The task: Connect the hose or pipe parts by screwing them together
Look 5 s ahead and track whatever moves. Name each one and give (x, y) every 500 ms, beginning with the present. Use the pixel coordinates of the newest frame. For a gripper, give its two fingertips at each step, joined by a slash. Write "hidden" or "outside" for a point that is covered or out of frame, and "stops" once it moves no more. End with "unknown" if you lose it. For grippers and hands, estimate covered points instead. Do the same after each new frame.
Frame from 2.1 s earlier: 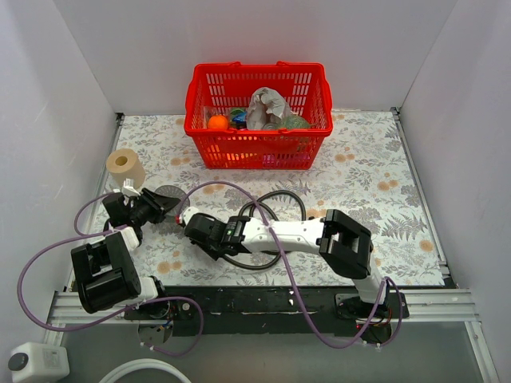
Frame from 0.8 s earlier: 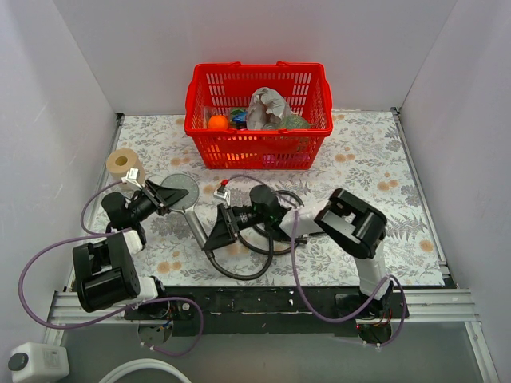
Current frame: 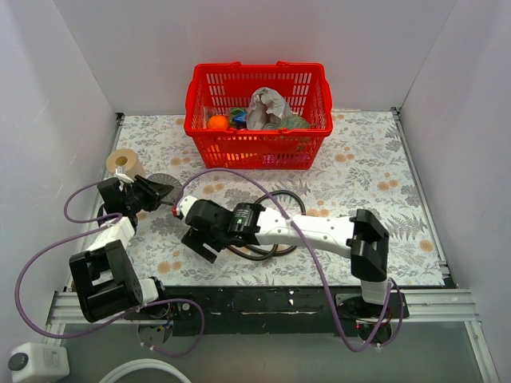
gray shower head: (176, 202) (177, 204) (177, 204) (177, 200) (178, 198) (180, 197) (184, 193) (201, 202) (205, 213) stops
dark flexible hose: (261, 227) (262, 227) (262, 227) (260, 231) (258, 235) (256, 240) (254, 242) (255, 242) stops
robot's left gripper: (170, 191)/(172, 187) (171, 195)/(173, 190) (171, 195)/(173, 190) (171, 189)/(173, 185) (181, 184)/(182, 181) (185, 184)/(185, 181) (184, 167)/(185, 166) (204, 185)/(208, 184) (198, 198)/(212, 196) (187, 186)/(204, 187) (228, 188)/(242, 201)
robot's right gripper: (206, 250)/(221, 227) (211, 238)/(219, 223) (210, 234)/(213, 228) (206, 237)/(210, 231) (199, 245)/(201, 243) (208, 235)/(210, 233) (243, 198)/(264, 190) (277, 193)/(302, 191) (288, 202)/(313, 201) (299, 205)/(320, 209) (312, 200)/(337, 207)

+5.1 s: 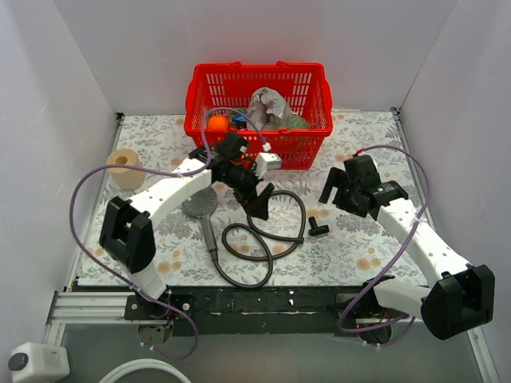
robot's left gripper: (257, 202)/(268, 218) (286, 213)/(289, 236) (292, 221)/(289, 247) (305, 222)/(301, 244) (303, 234)/(301, 247) (304, 237)/(303, 243) (288, 215)/(289, 221) (280, 229)/(280, 235) (276, 223)/(276, 244) (277, 222)/(276, 239) (280, 231)/(280, 236)
robot's right gripper: (321, 200)/(346, 209) (336, 193)/(361, 205) (342, 201)/(365, 216) (339, 205)/(360, 221) (342, 207)/(362, 223) (344, 206)/(363, 221) (343, 205)/(361, 220) (341, 207)/(359, 222) stops

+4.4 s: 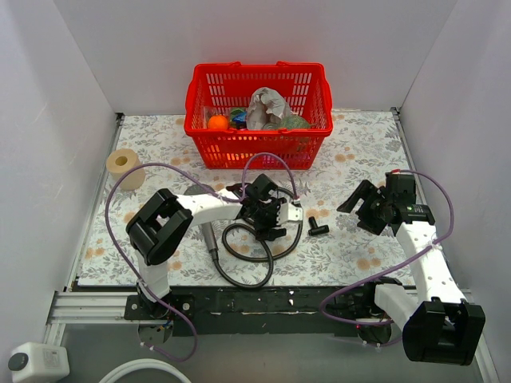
robot's left gripper: (274, 223)/(274, 240) (280, 228)/(279, 237) (282, 233)/(282, 238) (280, 233)/(279, 238) (282, 227)/(281, 233) (283, 224)/(282, 230) (278, 226)/(277, 232) (277, 227)/(276, 233) (277, 227)/(276, 233) (277, 227)/(276, 233) (275, 220)/(275, 227)
robot's right gripper: (339, 209)/(357, 223) (339, 209)/(357, 224) (331, 217)/(347, 235) (322, 222)/(333, 238) (321, 221)/(329, 235) (315, 225)/(322, 237) (312, 220)/(320, 237) (320, 220)/(327, 235) (321, 220)/(328, 235) (315, 225)/(320, 234) (317, 225)/(321, 231)

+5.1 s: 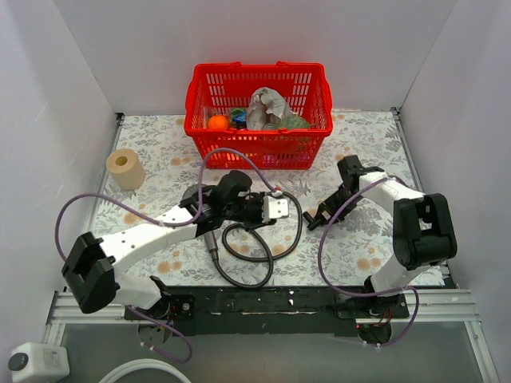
dark flexible hose: (259, 242) (256, 245) (255, 249) (254, 253) (254, 256) (254, 257) (254, 257) (254, 257) (254, 257) (254, 255) (253, 251)
black T-shaped connector: (313, 221) (280, 189) (265, 191) (253, 199) (243, 207) (237, 210) (234, 213) (237, 215) (238, 215) (240, 210) (245, 195)
robot's left gripper: (274, 216)/(274, 222) (255, 195)/(257, 201) (247, 209)/(248, 217) (244, 227)/(244, 236) (243, 214)/(243, 223) (239, 208)/(239, 217) (240, 212)/(239, 221) (241, 215)/(240, 224) (243, 216)/(242, 225) (245, 211)/(245, 220) (248, 199)/(249, 207)
robot's right gripper: (316, 219)/(321, 224) (286, 184)/(295, 185) (278, 136)/(288, 133) (259, 183)/(264, 172) (241, 202)/(243, 190) (237, 203)/(237, 189) (229, 211)/(230, 199) (235, 214)/(236, 201) (235, 215)/(235, 202) (235, 209)/(237, 197) (238, 193)/(243, 184)

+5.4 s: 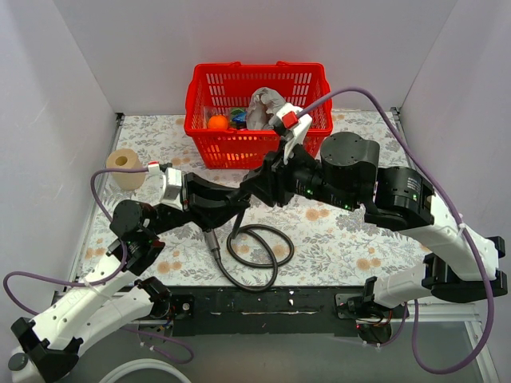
black T-shaped connector: (248, 188) (251, 182) (252, 179) (244, 176) (242, 172) (243, 176) (245, 182) (256, 201) (261, 212) (257, 205) (253, 196)
robot's left gripper: (248, 192)/(249, 200) (249, 186)/(251, 192) (250, 187)/(253, 193) (249, 184)/(251, 190) (246, 182)/(248, 189) (247, 185)/(248, 193) (247, 193)/(248, 201) (252, 212)/(251, 221) (250, 217)/(248, 226) (247, 216)/(245, 225) (247, 199)/(246, 208)
robot's right gripper: (240, 183)/(247, 176) (241, 174)/(250, 169) (243, 175)/(253, 172) (230, 177)/(257, 169) (228, 181)/(253, 170) (249, 174)/(266, 167) (243, 167)/(266, 156) (258, 150)/(271, 141) (263, 154)/(263, 154) (256, 178)/(256, 178) (253, 194)/(253, 194)

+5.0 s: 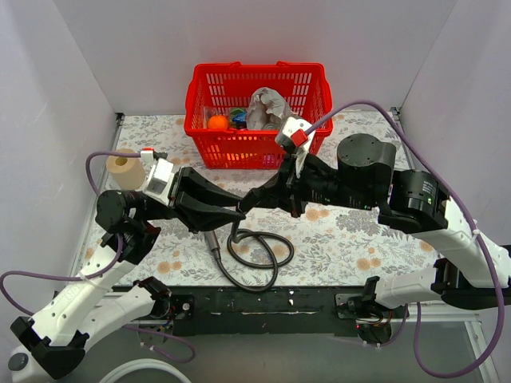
black T-shaped connector: (253, 198) (251, 185) (248, 175) (252, 186) (257, 199) (260, 210) (254, 195) (252, 176) (250, 174) (248, 174) (259, 184)
robot's left gripper: (247, 202)/(246, 210) (247, 179)/(248, 187) (247, 179)/(248, 187) (249, 184)/(250, 191) (251, 195)/(251, 203) (249, 212)/(247, 220) (245, 198)/(243, 207) (243, 176)/(244, 184) (250, 177)/(251, 184) (252, 187)/(252, 195) (253, 195)/(256, 204)
robot's right gripper: (253, 193)/(253, 193) (256, 202)/(256, 202) (238, 194)/(238, 194) (230, 179)/(230, 179) (227, 159)/(227, 159) (243, 158)/(243, 158) (253, 180)/(253, 180) (254, 188)/(254, 188) (237, 187)/(237, 187) (233, 160)/(233, 160) (279, 147)/(300, 134)

